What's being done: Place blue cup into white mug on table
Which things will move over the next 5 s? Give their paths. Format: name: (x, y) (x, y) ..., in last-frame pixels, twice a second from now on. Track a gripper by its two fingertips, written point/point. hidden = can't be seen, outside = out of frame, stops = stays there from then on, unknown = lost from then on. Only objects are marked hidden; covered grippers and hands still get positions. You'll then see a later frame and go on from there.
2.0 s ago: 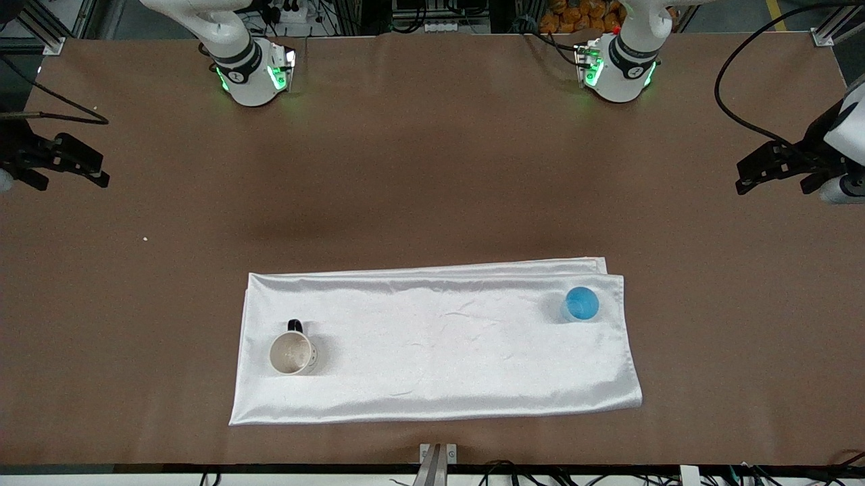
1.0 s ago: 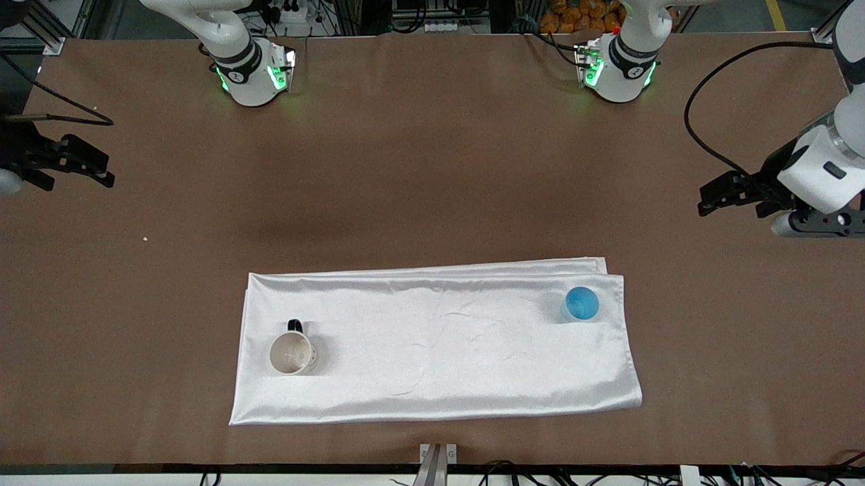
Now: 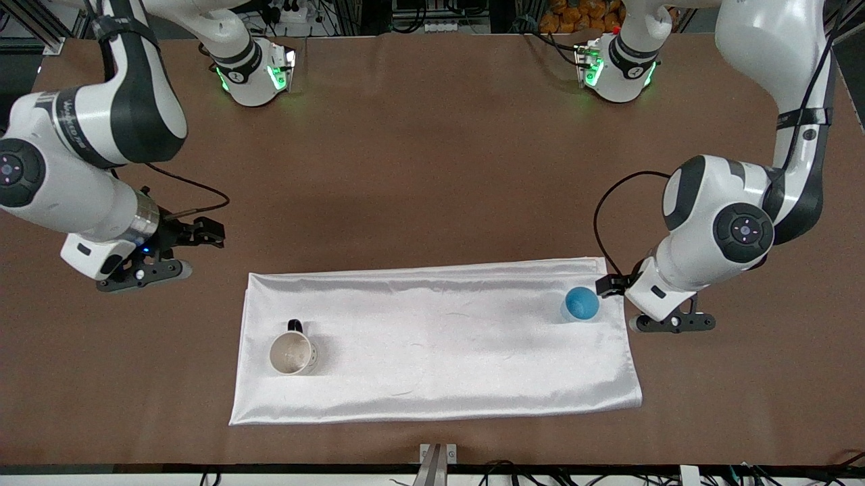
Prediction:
white mug with black handle: (293, 351) (293, 351) (293, 351) (293, 351) (293, 351) (293, 351) (295, 355) (301, 352) (322, 329) (351, 285) (365, 243)
blue cup: (580, 304) (580, 304) (580, 304) (580, 304) (580, 304) (582, 304) (589, 310) (597, 312) (599, 296) (597, 272) (567, 246)
robot's left gripper: (604, 294)/(648, 293) (599, 309)/(638, 307) (589, 307)/(627, 304) (587, 304)/(620, 300) (588, 302)/(607, 299) (595, 303)/(597, 303) (603, 310)/(604, 310) (613, 313)/(615, 313) (612, 294)/(614, 294) (620, 272)/(622, 272) (584, 244)/(586, 244)
robot's right gripper: (173, 254)/(220, 243) (223, 285)/(263, 267) (246, 306)/(284, 288) (257, 324)/(295, 308) (261, 331)/(298, 316) (268, 341)/(304, 326) (284, 340)/(295, 335) (296, 336)/(300, 334) (315, 309)/(319, 307) (357, 264)/(361, 263) (361, 221)/(365, 220)

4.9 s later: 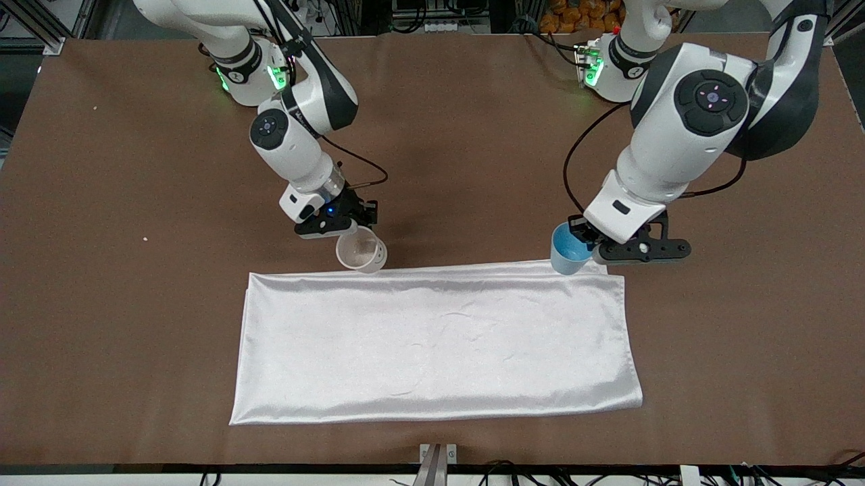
white mug with black handle: (362, 248) (375, 220) (398, 204) (421, 203) (429, 209) stops
blue cup: (570, 247) (551, 244) (556, 251) (560, 255) (557, 254) (554, 252) (535, 246) (499, 239) (449, 213) (432, 207) (431, 210)
robot's left gripper: (590, 246)/(591, 246) (561, 239)/(563, 239) (576, 251)/(577, 251) (578, 253)/(580, 253) (577, 252)/(578, 252) (573, 251)/(575, 251) (553, 243)/(555, 243) (516, 234)/(517, 234) (461, 206)/(463, 206) (440, 190)/(442, 189) (437, 192)/(446, 190)
robot's right gripper: (364, 229)/(368, 228) (369, 196)/(373, 196) (400, 184)/(404, 184) (427, 183)/(430, 182) (429, 190)/(434, 190) (421, 190)/(449, 191) (408, 183)/(444, 184) (335, 231)/(375, 229) (259, 277)/(298, 275) (226, 302)/(265, 298) (202, 300)/(241, 295)

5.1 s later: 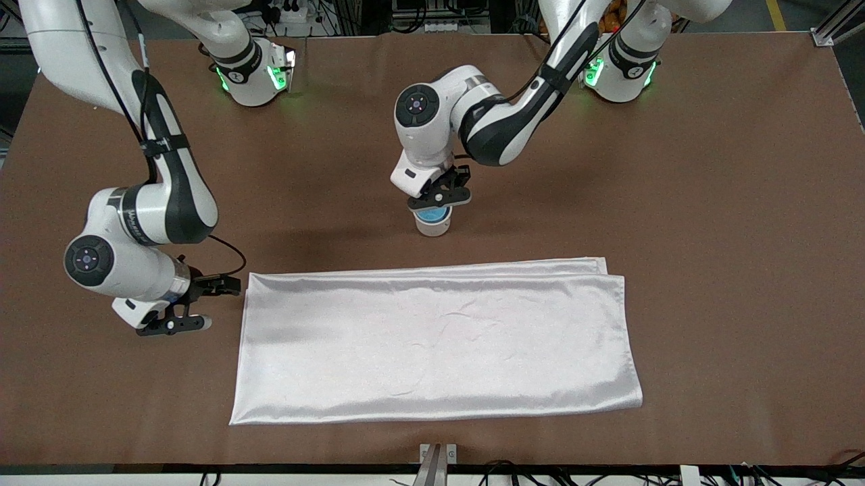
robot's left gripper: (434, 193)/(449, 191) (435, 222)/(477, 214) (534, 249)/(583, 239) (645, 271)/(696, 259) (705, 252)/(760, 241) (749, 240)/(806, 232) (772, 218)/(832, 212) (766, 209)/(825, 204) (751, 202)/(810, 202) stops
robot's right gripper: (196, 296)/(235, 291) (175, 264)/(215, 256) (169, 232)/(209, 223) (150, 226)/(190, 214) (107, 200)/(150, 191) (110, 186)/(159, 178) (66, 179)/(123, 172) (53, 168)/(112, 162) stops

